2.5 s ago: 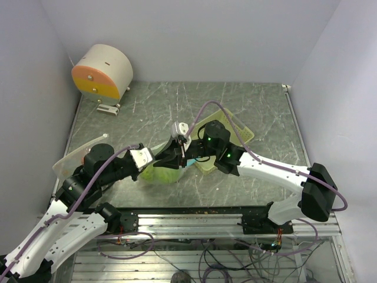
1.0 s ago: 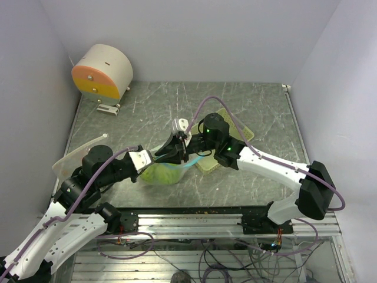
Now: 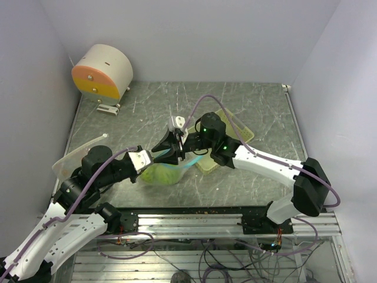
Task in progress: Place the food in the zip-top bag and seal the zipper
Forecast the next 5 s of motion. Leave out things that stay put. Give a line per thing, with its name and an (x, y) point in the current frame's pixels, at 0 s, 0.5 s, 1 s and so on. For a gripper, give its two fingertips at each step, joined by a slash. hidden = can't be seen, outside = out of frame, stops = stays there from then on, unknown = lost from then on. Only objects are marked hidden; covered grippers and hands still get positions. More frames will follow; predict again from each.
robot's right gripper: (153, 161)/(151, 152) (151, 160)/(151, 158) (162, 150)/(162, 149) (166, 155)/(165, 143) (155, 166)/(152, 151) (153, 164)/(150, 154) (151, 161)/(150, 158) (155, 158)/(154, 156) (165, 151)/(165, 150) (157, 163)/(155, 142) (153, 167)/(152, 156)

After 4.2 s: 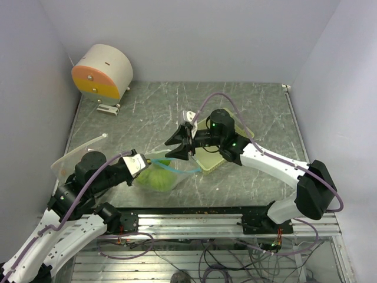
clear zip-top bag with blue zipper and green produce: (163, 171) (162, 171) (162, 171) (164, 174) (167, 177) (164, 176) (161, 174) (161, 176) (161, 176) (160, 177) (154, 179)
robot's left gripper: (151, 162)/(151, 162) (151, 162)/(151, 162) (151, 162)/(151, 162) (146, 156)/(151, 165) (146, 154)/(156, 173) (156, 165)/(156, 165) (156, 166)/(156, 166) (155, 166)/(155, 166) (155, 166)/(155, 166) (155, 165)/(155, 165) (150, 165)/(150, 165)
robot's right gripper: (165, 155)/(164, 145) (153, 169)/(149, 148) (153, 162)/(153, 159) (155, 158)/(155, 157) (157, 163)/(157, 162) (158, 165)/(158, 164) (159, 164)/(157, 153) (156, 166)/(153, 155) (154, 165)/(152, 157) (153, 161)/(153, 160) (156, 162)/(156, 161)

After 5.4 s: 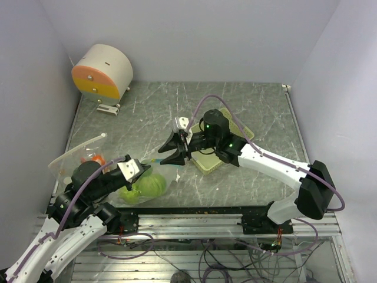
clear zip-top bag with blue zipper and green produce: (149, 181) (149, 181) (149, 181) (149, 181) (149, 181) (149, 181) (148, 182) (153, 180) (162, 177) stops
polka-dot clear bag with orange food: (81, 165) (81, 165) (81, 165) (80, 164) (80, 164) (80, 164) (79, 163) (76, 163) (72, 162) stops
robot's left gripper: (150, 165)/(150, 165) (151, 165)/(151, 165) (151, 165)/(151, 165) (151, 165)/(151, 165) (150, 165)/(150, 165) (150, 165)/(150, 165) (149, 165)/(149, 165) (151, 164)/(152, 165) (153, 158)/(158, 170) (158, 163)/(158, 163) (156, 162)/(156, 162)
robot's right gripper: (160, 163)/(158, 152) (155, 165)/(153, 153) (153, 161)/(152, 156) (153, 161)/(152, 157) (151, 162)/(150, 158) (151, 161)/(150, 159) (153, 164)/(153, 162) (152, 157)/(152, 155) (154, 159)/(153, 158) stops

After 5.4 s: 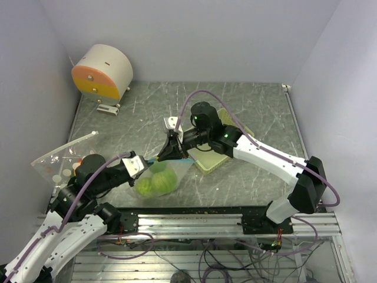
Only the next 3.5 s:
clear zip-top bag with blue zipper and green produce: (162, 175) (157, 174) (152, 173) (146, 172) (137, 169) (143, 167) (156, 168) (168, 169)
robot's left gripper: (154, 162)/(154, 162) (143, 159)/(143, 159) (132, 158)/(132, 158) (130, 159)/(130, 159) (130, 148)/(130, 148) (110, 133)/(134, 139) (118, 133)/(141, 139) unknown
robot's right gripper: (158, 159)/(158, 157) (172, 156)/(172, 154) (177, 152)/(177, 151) (179, 150)/(179, 149) (181, 139)/(193, 122) (187, 132)/(204, 122) (192, 132)/(211, 125) unknown

